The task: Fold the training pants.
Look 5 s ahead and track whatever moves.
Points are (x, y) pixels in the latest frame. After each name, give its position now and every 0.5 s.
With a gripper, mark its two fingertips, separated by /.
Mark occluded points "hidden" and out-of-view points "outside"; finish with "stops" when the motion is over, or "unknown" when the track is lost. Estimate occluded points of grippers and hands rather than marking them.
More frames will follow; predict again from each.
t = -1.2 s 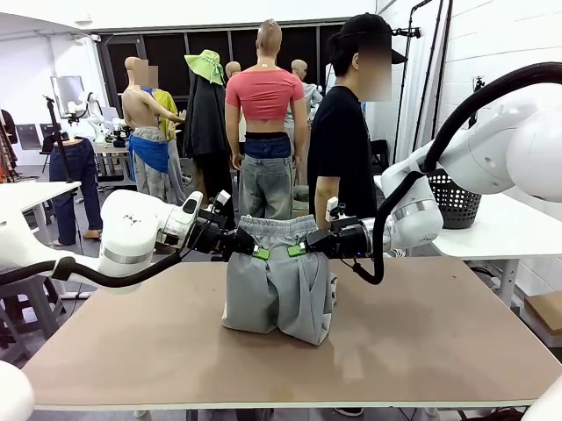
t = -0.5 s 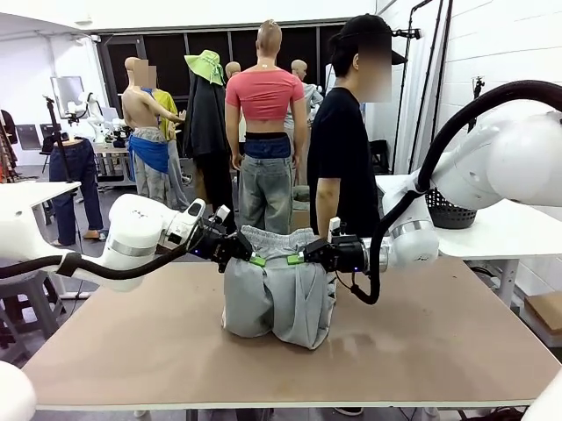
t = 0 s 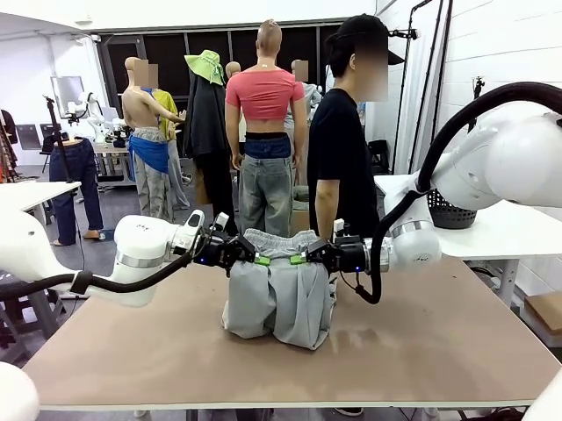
robot's right gripper: (290, 264)/(290, 261) (288, 264)/(288, 262) (291, 260)/(291, 258) (293, 263)/(292, 261) (291, 265)/(291, 262) (294, 266)/(293, 264) (290, 265)/(290, 262) (291, 266)/(290, 263) (292, 266)/(291, 264) (295, 268)/(294, 263) (311, 267)/(306, 250)

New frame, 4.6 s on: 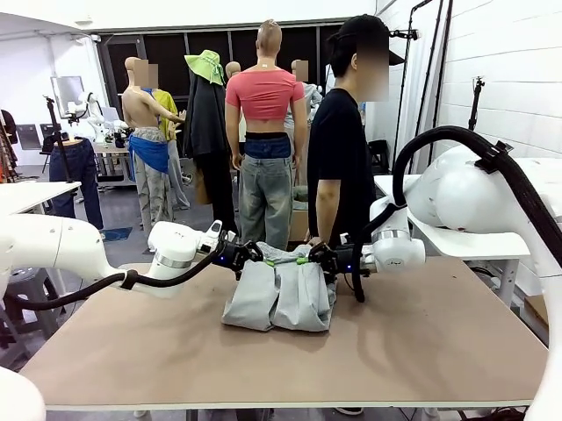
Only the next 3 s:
robot's left gripper: (274, 269)/(272, 273) (269, 256)/(262, 272) (249, 240)/(237, 264) (239, 238)/(226, 263) stops
robot's right gripper: (299, 269)/(298, 261) (312, 267)/(307, 247) (321, 261)/(312, 237) (328, 258)/(317, 235) (342, 255)/(327, 234) stops

